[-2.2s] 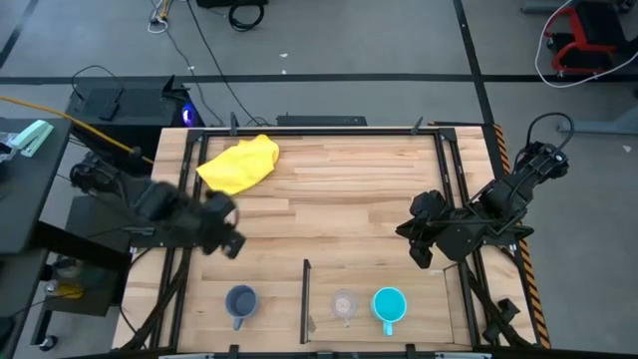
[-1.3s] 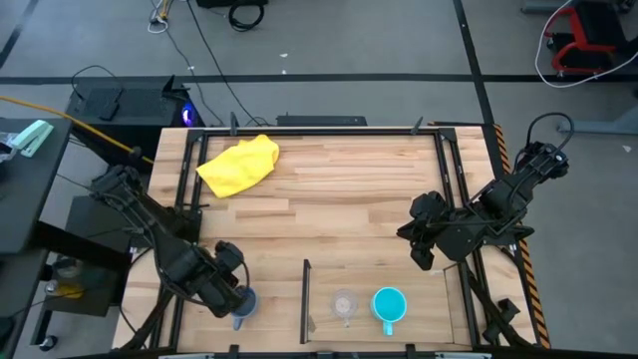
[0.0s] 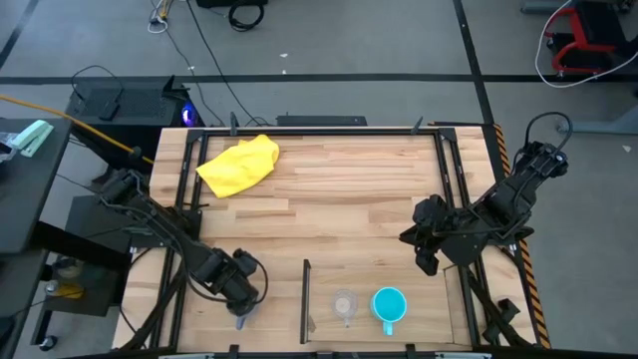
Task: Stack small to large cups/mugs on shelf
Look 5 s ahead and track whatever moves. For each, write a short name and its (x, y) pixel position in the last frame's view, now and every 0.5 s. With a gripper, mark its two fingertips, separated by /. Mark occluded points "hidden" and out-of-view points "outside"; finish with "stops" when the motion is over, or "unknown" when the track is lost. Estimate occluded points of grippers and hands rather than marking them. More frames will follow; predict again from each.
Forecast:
gray-blue mug: (243, 304) (253, 298) (267, 255) (295, 216) (330, 207) (343, 218) stops
robot's left gripper: (235, 287)/(239, 292) (246, 282)/(246, 283) (253, 245)/(254, 246) (286, 195)/(287, 195) (326, 192)/(327, 193) (334, 205)/(334, 206) (328, 207)/(329, 208) (330, 207)/(330, 207) (330, 206)/(331, 206) (326, 209)/(327, 210) (333, 208)/(337, 212)
robot's right gripper: (400, 239)/(401, 236) (400, 239)/(401, 236) (400, 239)/(401, 236) (408, 229)/(409, 226) (412, 231)/(414, 229) (417, 235)/(419, 233) (413, 230)/(415, 228) (406, 228)/(408, 226) stops

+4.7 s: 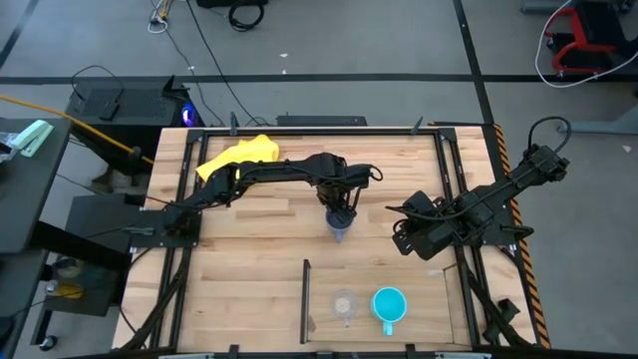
robot's left gripper: (331, 207)/(333, 209) (333, 206)/(337, 212) (310, 189)/(315, 197) (296, 161)/(301, 167) (274, 141)/(279, 146) (245, 183)/(249, 187) (249, 210)/(254, 213) (259, 216)/(263, 219) stops
robot's right gripper: (401, 227)/(403, 225) (399, 225)/(402, 223) (379, 213)/(381, 211) (366, 190)/(369, 188) (356, 184)/(360, 181) (351, 199)/(355, 195) (352, 205)/(355, 201) (350, 210)/(353, 206) (348, 207)/(352, 203) (347, 213)/(350, 209) (348, 212)/(350, 209)

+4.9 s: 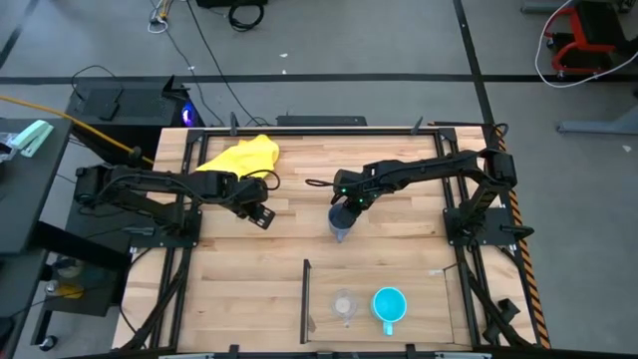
gray-blue mug: (341, 220) (341, 220) (340, 220) (339, 219) (350, 213) (372, 217) (399, 237) (429, 271) (436, 289) (434, 300) (431, 304)
robot's right gripper: (348, 212)/(350, 209) (348, 211)/(349, 209) (347, 212)/(349, 209) (345, 208)/(347, 206) (357, 203)/(357, 202) (379, 198)/(379, 197) (413, 216)/(413, 216) (443, 257)/(443, 256) (449, 271)/(449, 270) (447, 285)/(448, 285) (443, 289)/(444, 289)

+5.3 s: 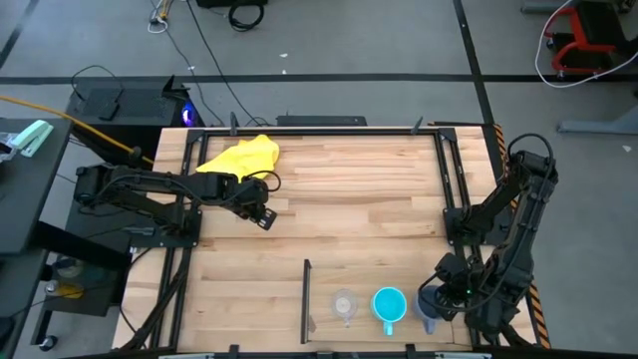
robot's left gripper: (265, 215)/(265, 215) (265, 215)/(265, 215) (265, 215)/(265, 215) (265, 215)/(265, 215) (268, 214)/(269, 214) (294, 192)/(295, 193) (261, 190)/(261, 191) (246, 214)/(245, 215) (243, 207)/(241, 209) (219, 204)/(218, 205) (189, 193)/(188, 195)
robot's right gripper: (442, 291)/(442, 291) (442, 292)/(443, 291) (443, 295)/(445, 291) (445, 293)/(448, 290) (441, 274)/(444, 271) (432, 236)/(433, 232) (452, 245)/(450, 240) (490, 279)/(486, 272) (493, 326)/(483, 316) (519, 192)/(510, 185) (499, 169)/(492, 164)

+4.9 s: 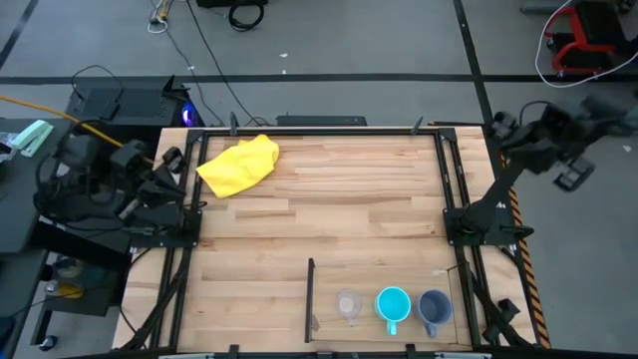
robot's left gripper: (190, 193)/(188, 195) (207, 207)/(205, 208) (199, 199)/(198, 200) (210, 204)/(209, 205) (228, 213)/(227, 214) (246, 223)/(245, 224) stops
robot's right gripper: (506, 156)/(499, 151) (477, 192)/(471, 188) (460, 176)/(457, 172) (443, 179)/(440, 175) (419, 199)/(417, 195) (399, 217)/(398, 212) stops

